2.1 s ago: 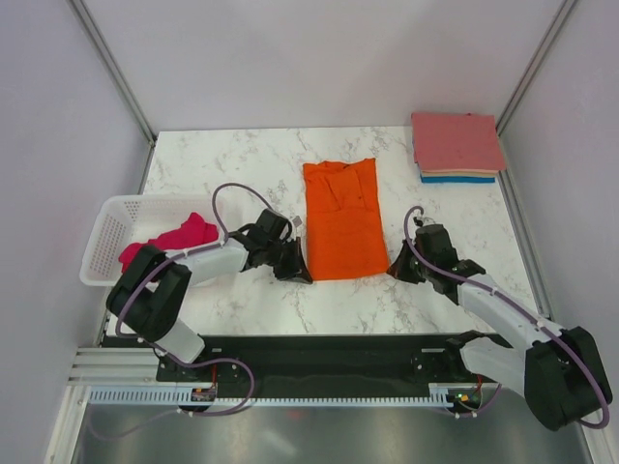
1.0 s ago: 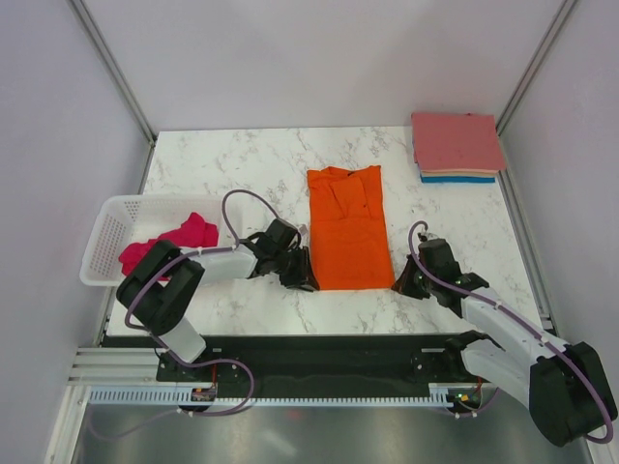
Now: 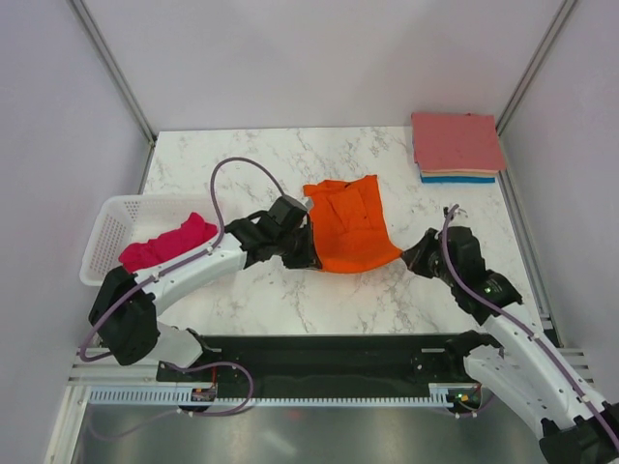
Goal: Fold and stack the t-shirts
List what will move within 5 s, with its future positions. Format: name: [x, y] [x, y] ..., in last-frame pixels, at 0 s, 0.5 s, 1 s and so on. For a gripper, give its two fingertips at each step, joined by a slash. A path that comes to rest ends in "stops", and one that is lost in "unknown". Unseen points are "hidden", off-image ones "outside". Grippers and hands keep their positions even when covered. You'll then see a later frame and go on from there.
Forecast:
orange t-shirt: [349, 226] [349, 216] [339, 208] [336, 207] [334, 205] [334, 204] [335, 204] [335, 194] [341, 181] stops
robot's left gripper: [320, 266]/[320, 266] [315, 217]/[315, 217] [315, 179]/[315, 179] [316, 185]/[316, 185] [312, 185]/[312, 185] [315, 185]/[315, 185] [315, 177]/[315, 177] [321, 157]/[321, 157] [331, 136]/[331, 136] [328, 149]/[333, 148] [307, 170]/[313, 170]
robot's right gripper: [402, 254]/[402, 254] [394, 214]/[394, 214] [383, 174]/[383, 174] [369, 196]/[374, 197] [369, 204]/[374, 203] [369, 207]/[369, 207] [371, 199]/[371, 199] [375, 189]/[375, 189] [381, 174]/[381, 174] [393, 160]/[398, 161] [379, 180]/[388, 182]

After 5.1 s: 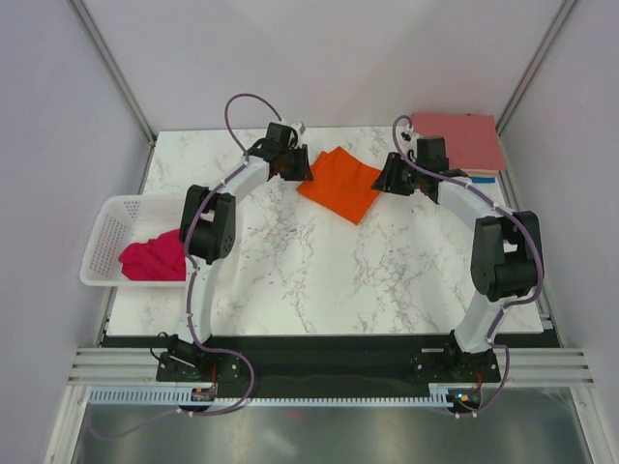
orange t-shirt: [344, 185] [343, 188] [339, 204] [339, 221] [339, 221] [339, 221] [338, 219] [335, 215] [331, 215] stops
robot's left gripper: [306, 179]/[312, 178] [307, 195]/[310, 195] [308, 231]/[308, 231] [302, 192]/[311, 191] [307, 192]/[316, 193] [316, 183]/[317, 184] [314, 184]/[314, 184] [295, 182]/[295, 182] [292, 189]/[292, 189] [291, 191]/[291, 191] [297, 196]/[297, 196]
robot's right gripper: [373, 187]/[383, 189] [358, 215]/[368, 217] [372, 239]/[372, 239] [372, 236]/[384, 238] [375, 203]/[386, 204] [373, 196]/[378, 196] [372, 188]/[372, 188] [355, 173]/[355, 173] [354, 172]/[361, 175] [362, 203]/[372, 207] [367, 240]/[371, 242]

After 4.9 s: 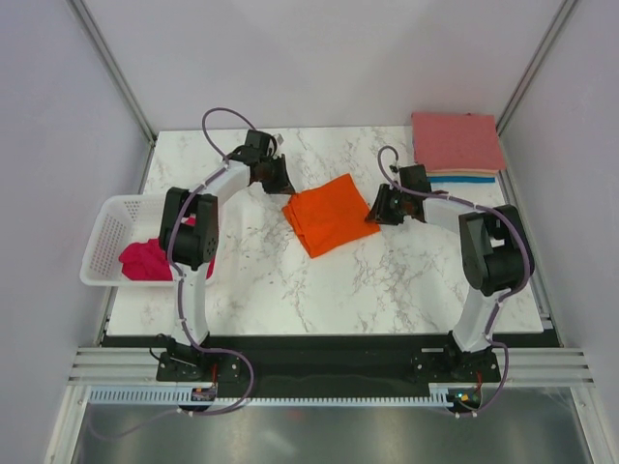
orange t-shirt: [331, 215] [332, 229] [332, 229] [330, 226] [329, 222] [325, 221] [318, 214] [316, 213] [317, 216] [325, 228] [333, 224]
robot's left gripper: [294, 192]/[294, 192] [300, 197]/[305, 197] [298, 202]/[306, 202] [304, 197]/[304, 197] [302, 192]/[302, 192] [291, 192]/[291, 192] [286, 188]/[286, 188] [279, 198]/[279, 198] [278, 206]/[279, 205] [288, 241]/[289, 240] [299, 248]/[305, 246]
robot's right gripper: [367, 220]/[373, 221] [366, 247]/[376, 249] [361, 202]/[372, 203] [361, 196]/[361, 196] [362, 190]/[362, 190] [349, 182]/[349, 182] [340, 180]/[340, 180] [335, 179]/[340, 181] [356, 187]/[363, 189] [348, 230]/[353, 231] [361, 203]/[372, 203]

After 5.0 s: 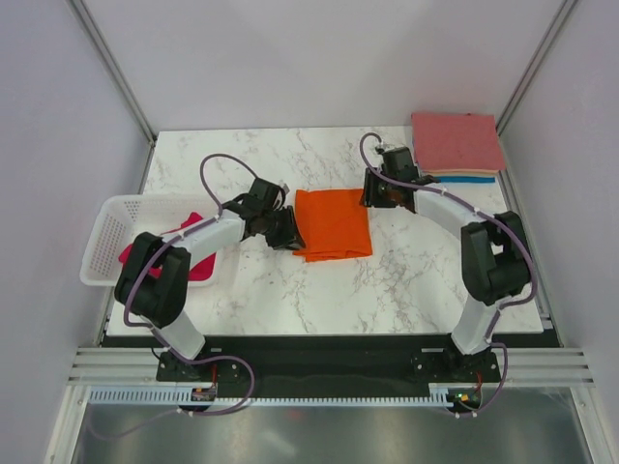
orange t-shirt: [333, 224] [333, 224] [339, 229] [344, 228] [344, 228] [344, 228] [344, 228] [343, 228] [342, 229] [341, 233] [339, 235]
robot's left gripper: [299, 248]/[305, 246] [297, 246]/[305, 245] [307, 268]/[313, 267] [316, 260]/[322, 260] [331, 260]/[336, 260] [333, 259]/[338, 259] [333, 260]/[338, 260] [334, 262]/[338, 262] [335, 262]/[339, 262] [335, 268]/[339, 268] [333, 274]/[338, 274]
robot's right gripper: [361, 203]/[373, 203] [362, 256]/[371, 260] [367, 243]/[375, 246] [372, 209]/[382, 215] [370, 236]/[378, 251] [365, 232]/[371, 249] [363, 229]/[368, 245] [362, 222]/[369, 235] [359, 213]/[371, 223] [371, 226]/[375, 229] [373, 228]/[376, 230]

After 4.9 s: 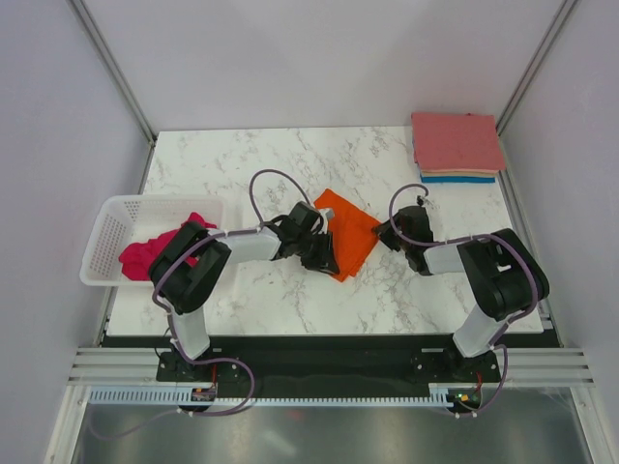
orange t-shirt: [339, 235] [339, 235] [339, 235] [338, 236] [337, 236] [337, 236] [342, 230] [347, 217] [347, 212] [337, 195] [332, 194]
robot's left gripper: [334, 272]/[338, 272] [334, 273]/[339, 274] [342, 283]/[347, 283] [329, 244]/[334, 244] [297, 242]/[301, 241] [294, 238]/[299, 237] [298, 233]/[303, 232] [329, 176]/[333, 175] [324, 238]/[329, 237] [297, 178]/[302, 178] [317, 222]/[321, 222]
robot's right gripper: [374, 229]/[375, 229] [375, 220]/[382, 225] [370, 231]/[371, 232] [373, 224]/[374, 225] [365, 243]/[367, 244] [352, 242]/[353, 243] [350, 267]/[352, 268] [369, 236]/[372, 237] [385, 230]/[388, 231] [383, 233]/[387, 234] [372, 200]/[384, 204]

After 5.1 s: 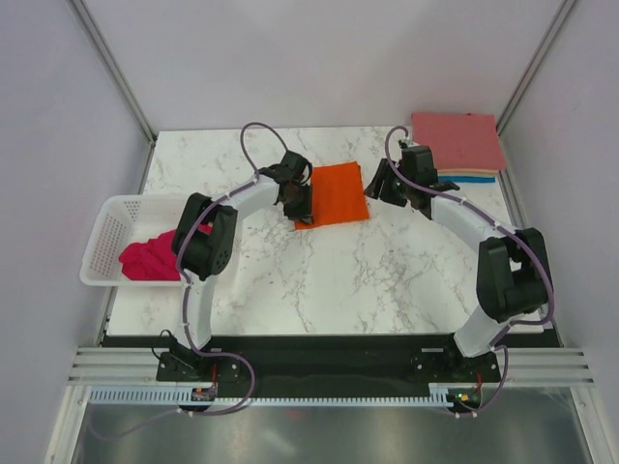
orange t-shirt: [331, 195] [320, 198] [320, 198] [327, 197] [344, 193] [381, 181] [412, 163] [431, 144] [447, 132] [453, 140] [453, 140]
robot's left gripper: [307, 223]/[311, 223] [294, 216]/[298, 216] [292, 226]/[297, 226] [293, 223]/[299, 222] [300, 222]/[306, 221] [297, 236]/[302, 235] [299, 236]/[305, 235] [300, 235]/[304, 235] [300, 235]/[304, 235] [300, 236]/[305, 235] [287, 173]/[298, 175]
robot's right gripper: [366, 193]/[381, 197] [346, 187]/[364, 190] [345, 181]/[363, 181] [356, 181]/[356, 181] [381, 166]/[381, 166] [407, 150]/[407, 150] [426, 128]/[426, 128] [445, 101]/[445, 101] [474, 95]/[476, 94] [465, 104]/[496, 102] [438, 123]/[473, 128]

